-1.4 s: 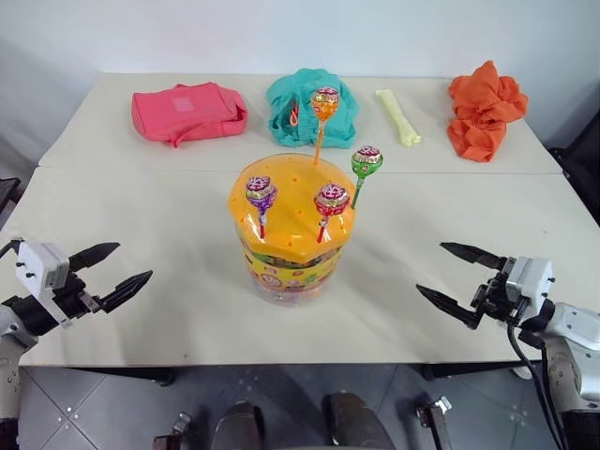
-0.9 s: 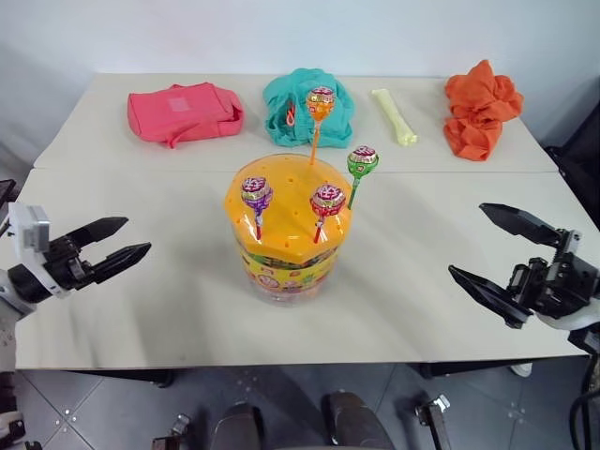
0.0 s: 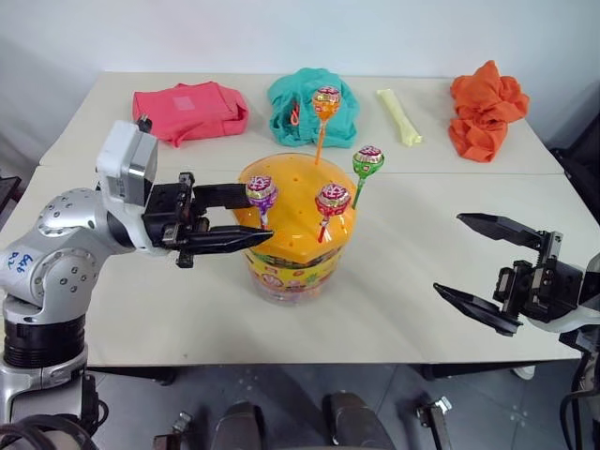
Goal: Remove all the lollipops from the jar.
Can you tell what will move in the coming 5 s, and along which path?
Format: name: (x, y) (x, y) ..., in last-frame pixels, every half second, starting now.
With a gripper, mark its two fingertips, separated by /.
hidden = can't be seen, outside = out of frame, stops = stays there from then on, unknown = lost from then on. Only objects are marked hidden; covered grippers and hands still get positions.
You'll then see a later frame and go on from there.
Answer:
purple lollipop: (262, 202) (188, 122) (97, 260) (119, 280) (112, 284) (109, 287) stops
green lollipop: (366, 170) (359, 172) (367, 171) (366, 171) (358, 170) (377, 188) (434, 234) (490, 279) (475, 292) stops
red lollipop: (331, 206) (320, 207) (333, 206) (330, 208) (323, 209) (318, 209) (315, 208) (312, 206) (318, 206) (334, 192) (396, 114)
orange lollipop: (325, 115) (312, 118) (322, 116) (321, 118) (311, 118) (306, 118) (303, 118) (301, 117) (301, 117) (305, 117) (308, 117)
left gripper: (263, 194)/(274, 233) (212, 130)/(219, 133) (109, 261)/(113, 262) (104, 276)/(123, 280) (146, 223)/(150, 247) (173, 209)/(171, 245) (191, 222)/(186, 267) (208, 235)/(201, 289) (188, 226)/(187, 273) (185, 219)/(187, 264) (197, 201)/(201, 255)
right gripper: (457, 217)/(433, 284) (432, 217)/(412, 297) (412, 261)/(415, 340) (421, 252)/(420, 325) (412, 193)/(399, 254) (402, 187)/(388, 233) (447, 236)/(438, 261) (491, 286)/(488, 290) (416, 216)/(412, 248) (335, 188)/(330, 229) (367, 129)/(362, 136)

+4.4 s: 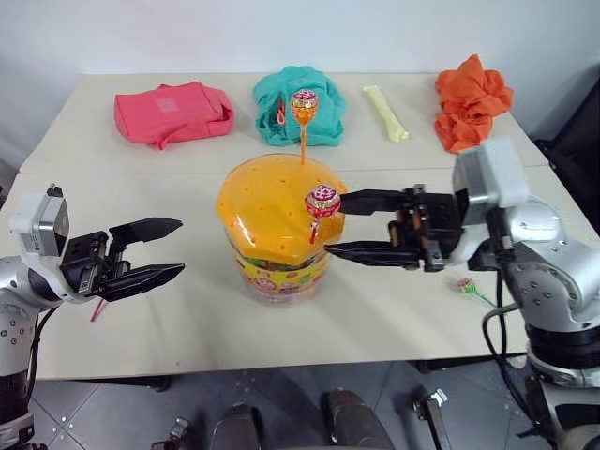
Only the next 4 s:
purple lollipop: (107, 290) (108, 289) (101, 295) (97, 300) (99, 297) (97, 298) stops
green lollipop: (477, 292) (479, 293) (471, 287) stops
red lollipop: (322, 207) (383, 130) (486, 223) (476, 252) (457, 267) (453, 270) stops
orange lollipop: (304, 117) (308, 117) (290, 116) (281, 116) (290, 116) (291, 107) (343, 152) (410, 211) (430, 232)
left gripper: (183, 223)/(185, 266) (195, 204)/(198, 257) (202, 220)/(203, 275) (187, 207)/(192, 259) (166, 195)/(177, 239) (163, 192)/(176, 232) (173, 205)/(182, 249) (185, 223)/(189, 270) (187, 226)/(192, 273)
right gripper: (328, 200)/(323, 247) (361, 141)/(355, 155) (479, 229)/(476, 233) (475, 197)/(465, 215) (357, 136)/(348, 163) (286, 127)/(283, 138) (348, 162)/(341, 175) (437, 205)/(424, 226) (474, 211)/(457, 240)

